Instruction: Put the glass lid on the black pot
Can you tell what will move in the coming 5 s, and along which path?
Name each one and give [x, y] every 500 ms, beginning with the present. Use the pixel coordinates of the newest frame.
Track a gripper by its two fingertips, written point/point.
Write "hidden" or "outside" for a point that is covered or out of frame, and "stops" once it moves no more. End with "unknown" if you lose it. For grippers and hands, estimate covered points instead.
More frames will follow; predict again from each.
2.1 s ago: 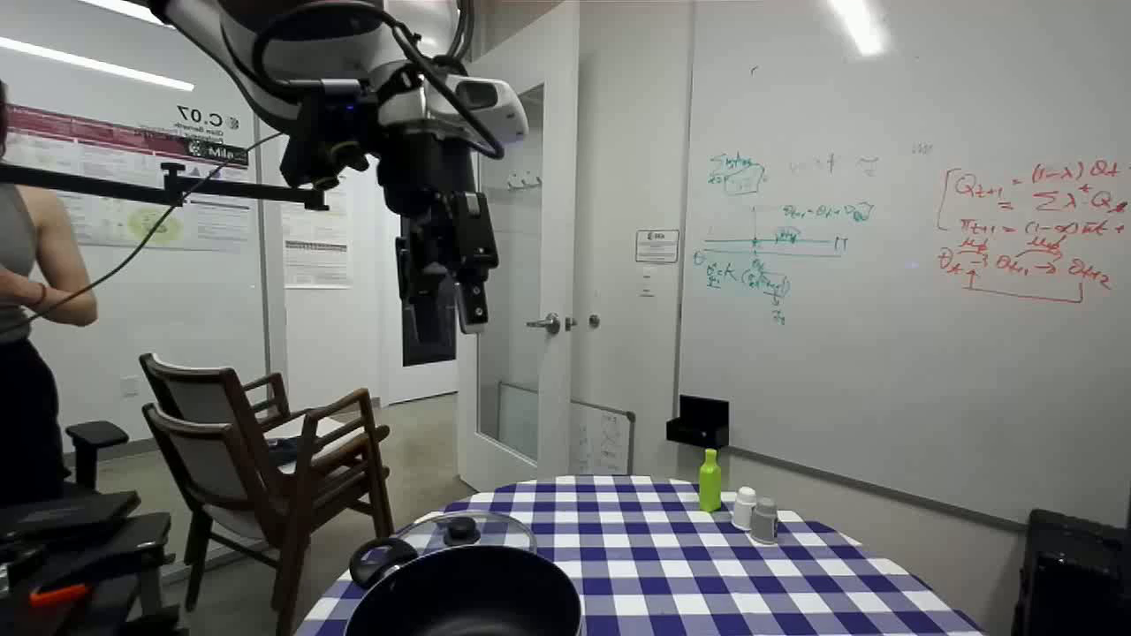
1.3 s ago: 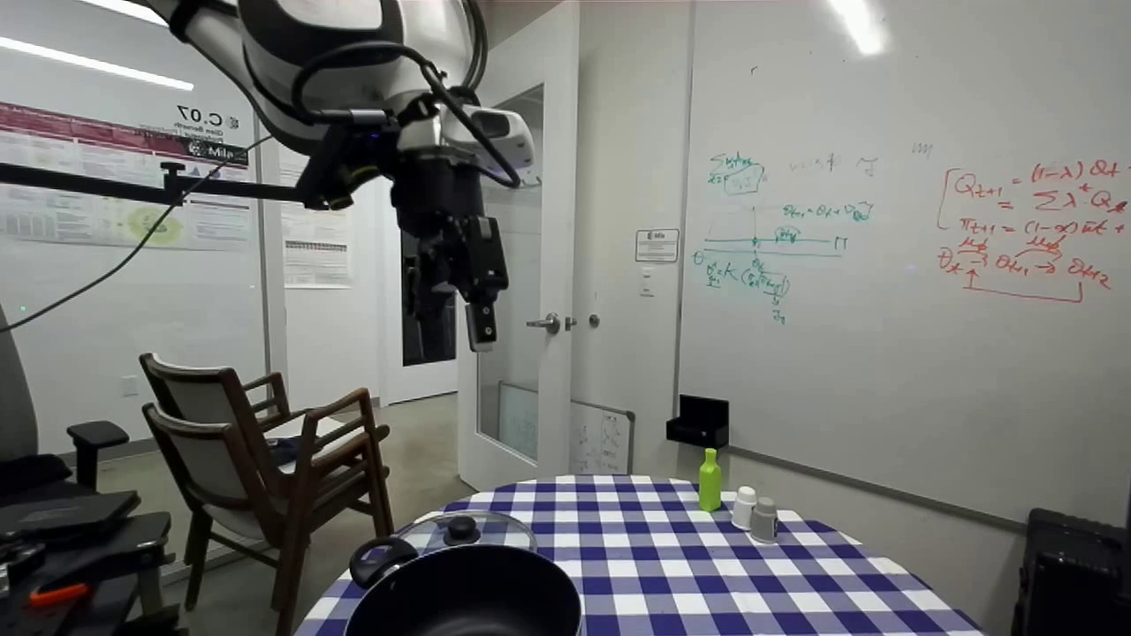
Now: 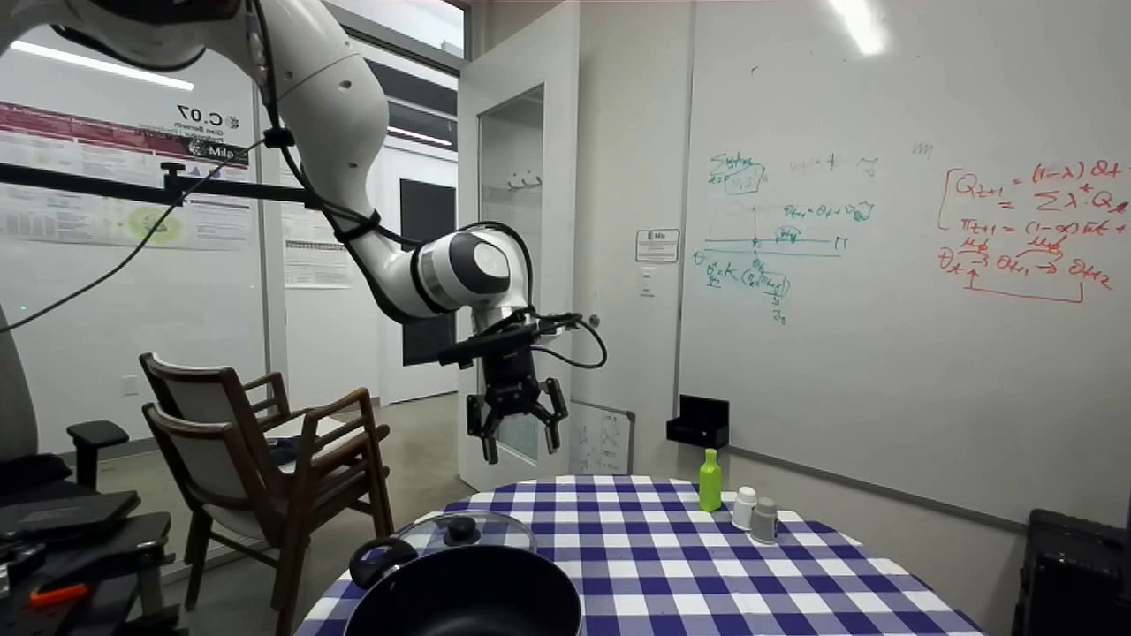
glass lid with black knob: [461, 544] [461, 544] [461, 544] [461, 544] [461, 544] [461, 544] [461, 544] [461, 544] [463, 544] [468, 543] [487, 534]
gripper: [553, 452]/[497, 463] [533, 461]/[479, 468] [519, 484]/[465, 493] [502, 499]/[449, 501] [497, 509]/[444, 505] [481, 521]/[429, 512] [478, 523]/[428, 513] [484, 529]/[433, 519] [481, 536]/[446, 530] [480, 531]/[453, 527] [499, 524]/[472, 521]

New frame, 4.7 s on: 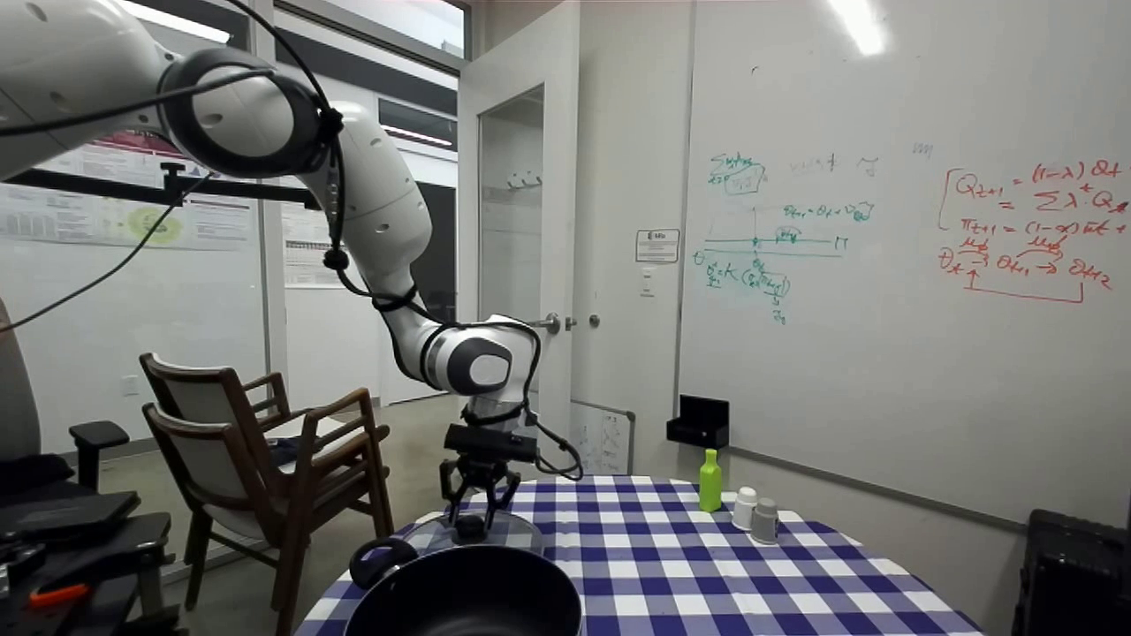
glass lid with black knob: [470, 542] [495, 529] [516, 503] [535, 479] [528, 508] [508, 537] [483, 566] [467, 588] [466, 588] [462, 588] [455, 596]
gripper: [483, 531]/[456, 527] [508, 510]/[480, 509] [528, 469]/[500, 471] [544, 449]/[515, 453] [544, 479]/[512, 478] [511, 494]/[482, 482] [479, 539]/[456, 522] [479, 551]/[459, 531] [476, 556]/[460, 533] [473, 552]/[458, 529] [466, 565]/[451, 541]

